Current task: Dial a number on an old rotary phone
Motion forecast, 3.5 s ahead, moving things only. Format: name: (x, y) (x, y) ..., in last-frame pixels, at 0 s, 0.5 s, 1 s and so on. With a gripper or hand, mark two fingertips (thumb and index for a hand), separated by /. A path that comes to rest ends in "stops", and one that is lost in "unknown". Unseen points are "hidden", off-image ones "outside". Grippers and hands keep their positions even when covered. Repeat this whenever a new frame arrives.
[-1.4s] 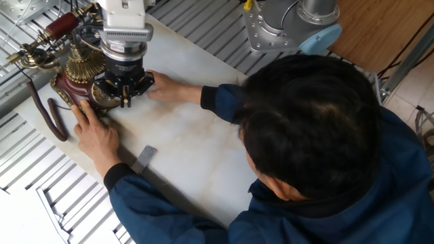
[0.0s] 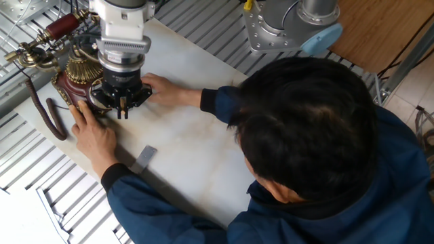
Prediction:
wooden stick: (123, 106) (121, 102) (118, 97) (119, 81) (123, 82) (131, 101) (142, 120) (149, 121)
hand on the left: (106, 125)/(81, 102) (106, 125)/(81, 102) (106, 125)/(81, 102) (103, 126)/(78, 104) (131, 145)/(112, 137) (213, 186)/(198, 184) (297, 223)/(280, 218) (296, 223)/(279, 218)
hand on the right: (147, 99)/(136, 79) (147, 99)/(136, 79) (148, 99)/(136, 79) (147, 100)/(132, 80) (150, 91)/(138, 78) (221, 126)/(215, 121) (313, 180)/(311, 180) (314, 178)/(311, 178)
gripper: (118, 117)/(117, 117) (116, 118)/(115, 118) (119, 101)/(118, 101) (122, 82)/(121, 82) (131, 91)/(130, 91) (131, 102)/(116, 98) (128, 91)/(118, 90) (135, 98)/(135, 98)

